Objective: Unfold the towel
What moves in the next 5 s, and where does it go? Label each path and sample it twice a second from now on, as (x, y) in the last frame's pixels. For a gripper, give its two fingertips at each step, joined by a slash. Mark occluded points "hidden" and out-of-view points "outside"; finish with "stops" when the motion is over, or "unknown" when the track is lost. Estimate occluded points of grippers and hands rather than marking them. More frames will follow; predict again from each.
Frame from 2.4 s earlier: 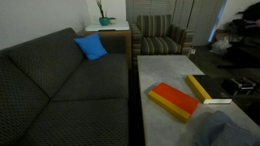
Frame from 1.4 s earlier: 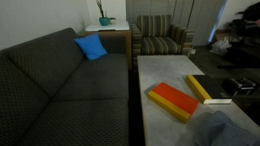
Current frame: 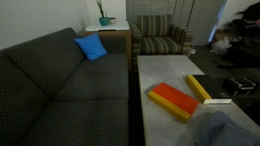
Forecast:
gripper: outside outside outside outside outside outside/(251, 133) (253, 133)/(242, 140) (250, 135)/(241, 141) (244, 134)/(238, 138) (224, 115)/(224, 115) (226, 111)/(222, 113)

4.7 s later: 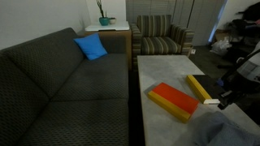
blue-grey towel: (225, 133) (225, 133) (224, 134) (224, 134) (222, 134) (212, 123) (203, 110) (195, 90) (187, 69) (183, 60) (187, 74)
gripper: (220, 107)/(220, 108) (241, 125)/(234, 128) outside/(254, 144) outside outside (219, 122)/(218, 123) (208, 90)/(207, 89) (206, 58)/(204, 58) (201, 22)/(199, 22) (185, 60)/(183, 60) (179, 77)/(177, 76)

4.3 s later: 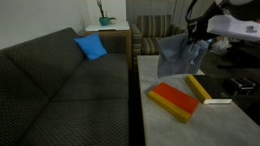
blue-grey towel: (181, 55) (186, 69) (191, 84) (196, 98) (208, 109) (210, 110) (203, 108) (194, 105) (190, 107) stops
gripper: (190, 43)/(188, 43) (181, 76)/(179, 75) (180, 75)/(178, 74) (208, 82)/(206, 81) (228, 95)/(226, 94) (232, 94)/(230, 94) (221, 92)/(219, 92) (206, 85)/(204, 86) (206, 67)/(196, 69) (215, 82)/(196, 83) (217, 105)/(198, 103)

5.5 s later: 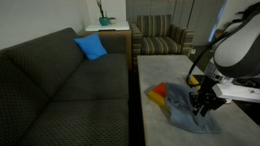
blue-grey towel: (190, 107) (190, 107) (190, 107) (190, 107) (190, 107) (189, 106) (190, 103) stops
gripper: (202, 114)/(194, 113) (202, 118)/(194, 118) (208, 114)/(192, 115) (207, 110)/(191, 110) (201, 109)/(194, 109) (197, 98)/(195, 98) (198, 81)/(197, 81) (198, 74)/(192, 75) (202, 71)/(187, 71) (210, 90)/(191, 87) (212, 93)/(193, 88)

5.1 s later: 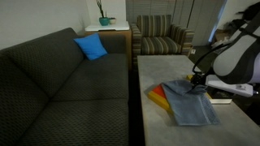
blue-grey towel: (190, 103) (190, 103) (190, 103) (189, 103) (189, 102) (188, 98) (187, 76) (183, 38) (186, 45) (181, 75) (178, 90)
gripper: (211, 93)/(193, 88) (208, 93)/(191, 88) (208, 89)/(191, 85) (200, 86)/(188, 80) (191, 80)/(187, 78) (181, 67)/(181, 67) (180, 45)/(179, 45) (194, 7)/(193, 6) (195, 0)/outside (190, 59)/(189, 58) (175, 82)/(174, 82)

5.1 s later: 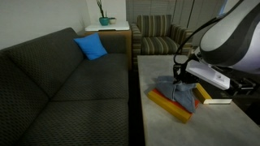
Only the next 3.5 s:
blue-grey towel: (178, 91) (176, 93) (179, 99) (183, 108) (184, 114) stops
gripper: (175, 83)/(174, 83) (174, 90)/(174, 89) (182, 104)/(181, 103) (195, 134)/(194, 133) outside/(199, 144) (208, 132)/(189, 124) (212, 97)/(192, 92) (214, 77)/(195, 74)

